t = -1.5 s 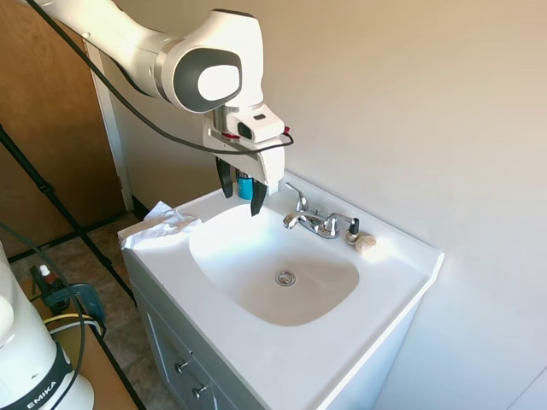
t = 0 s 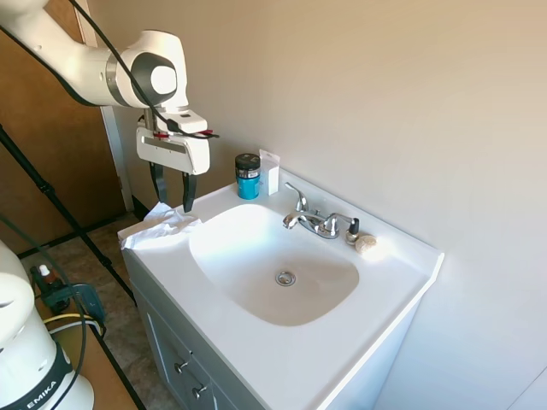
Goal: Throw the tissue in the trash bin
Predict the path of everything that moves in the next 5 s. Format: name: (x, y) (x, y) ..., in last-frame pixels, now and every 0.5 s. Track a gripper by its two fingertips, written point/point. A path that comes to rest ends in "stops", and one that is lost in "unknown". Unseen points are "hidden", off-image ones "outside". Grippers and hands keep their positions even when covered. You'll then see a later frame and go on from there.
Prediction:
white crumpled tissue: (160, 227) (160, 227) (160, 227) (159, 228) (160, 224) (155, 200) (152, 186) (155, 202) (158, 207) hidden hidden
gripper: (188, 208)/(165, 199) (176, 221)/(154, 212) (178, 231)/(157, 222) (175, 235)/(157, 227) (174, 233)/(164, 228) (171, 212)/(169, 211) (153, 177)/(153, 177) (159, 199)/(159, 199) (163, 207)/(163, 207) (165, 209)/(160, 208) (168, 193)/(157, 191)

